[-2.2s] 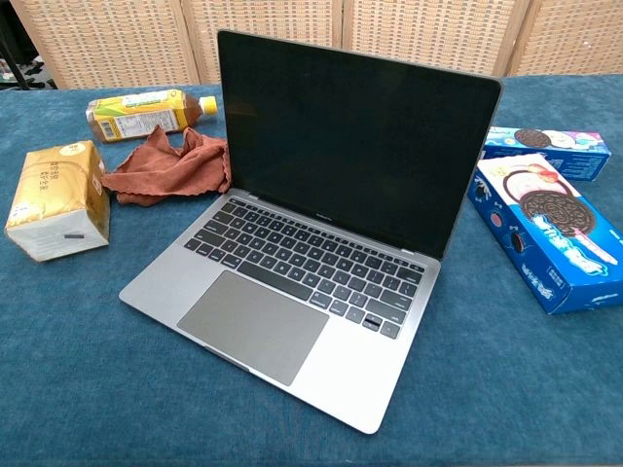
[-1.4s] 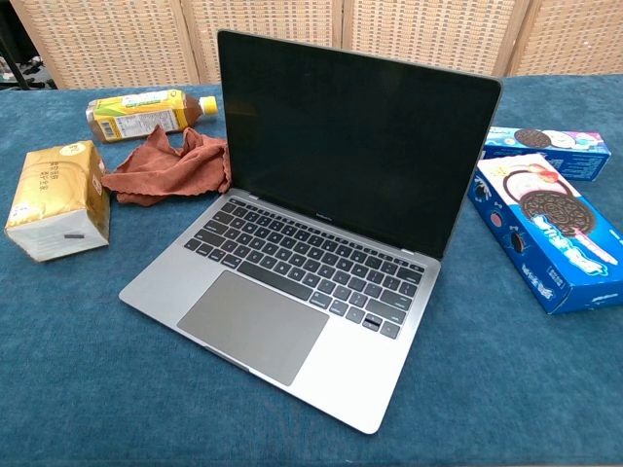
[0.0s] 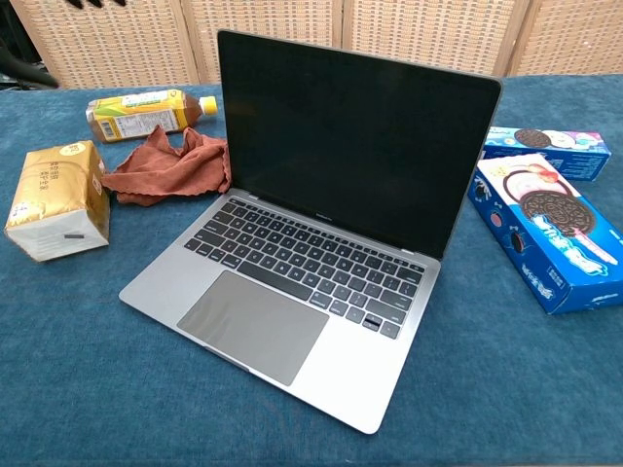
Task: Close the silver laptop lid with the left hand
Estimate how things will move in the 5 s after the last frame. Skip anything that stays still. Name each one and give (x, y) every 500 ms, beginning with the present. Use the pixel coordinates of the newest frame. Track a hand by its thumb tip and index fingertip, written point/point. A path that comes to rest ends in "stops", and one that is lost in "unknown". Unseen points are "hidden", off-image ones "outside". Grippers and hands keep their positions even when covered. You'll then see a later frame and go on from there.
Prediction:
silver laptop: (317, 214) (317, 214) (317, 214) (317, 214) (317, 214) (317, 215) (315, 218) (310, 227) (301, 251) (292, 279) (287, 292)
black and white robot hand: (56, 85)/(124, 4) (162, 48)/(227, 0) (254, 54)/(317, 0) (281, 83)/(343, 21) (292, 102)/(349, 48) (302, 100)/(347, 54) (303, 98)/(345, 57) (299, 115)/(345, 78) (282, 157)/(336, 121) (256, 213)/(323, 171) (232, 268)/(306, 219)

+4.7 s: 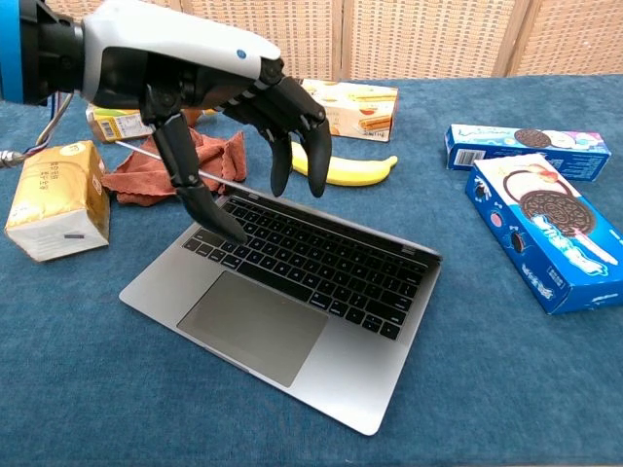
black and white robot hand: (244, 241)/(317, 195) (221, 291)/(295, 241) (200, 336)/(275, 284) (180, 368)/(254, 314) (180, 392)/(253, 340) (174, 409)/(248, 356) (167, 430)/(243, 375) (156, 448)/(234, 394) (170, 396)/(254, 343) (131, 225)/(206, 155) outside

